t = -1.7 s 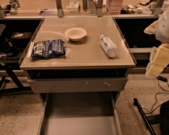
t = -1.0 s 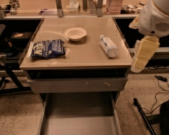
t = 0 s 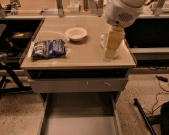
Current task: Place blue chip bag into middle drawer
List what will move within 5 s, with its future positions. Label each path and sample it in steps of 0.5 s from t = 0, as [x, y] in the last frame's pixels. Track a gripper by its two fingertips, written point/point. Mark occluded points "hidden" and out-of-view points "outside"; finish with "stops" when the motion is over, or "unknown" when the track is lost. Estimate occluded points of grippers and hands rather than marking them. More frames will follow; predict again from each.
robot gripper: [107, 60]/[104, 17] [85, 49]/[85, 11] [74, 45]/[75, 9] [68, 44]/[69, 11] [59, 43]/[60, 14] [55, 45]/[57, 19] [54, 49]/[55, 24] [52, 54]/[54, 30] [50, 57]/[53, 35] [49, 61]/[52, 39] [49, 60]/[51, 44]

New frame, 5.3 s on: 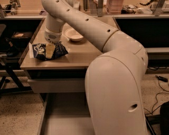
blue chip bag: [48, 51] [48, 51] [51, 52] [58, 58] [62, 65] [62, 70] [66, 86] [69, 101] [70, 105] [76, 116] [79, 122]
robot gripper: [49, 59]/[50, 47] [48, 57]/[50, 49] [50, 56]/[52, 51] [57, 62]/[58, 56] [60, 69]/[61, 63] [61, 74]/[62, 68] [64, 91]/[65, 85] [67, 105]/[69, 100] [68, 109]/[70, 104] [74, 119]/[76, 114] [77, 125]/[79, 120]

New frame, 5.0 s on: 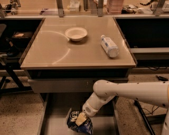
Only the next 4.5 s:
blue chip bag: [79, 122] [81, 124] [82, 125] [83, 125] [84, 121] stops
robot gripper: [77, 125]/[79, 120] [78, 126]/[80, 122] [79, 127]/[81, 123] [80, 127]/[82, 123] [82, 123]/[83, 119] [82, 122]/[83, 118] [81, 122]/[82, 118] [79, 122]/[82, 117] [73, 123]/[80, 112] [73, 123]/[80, 112]

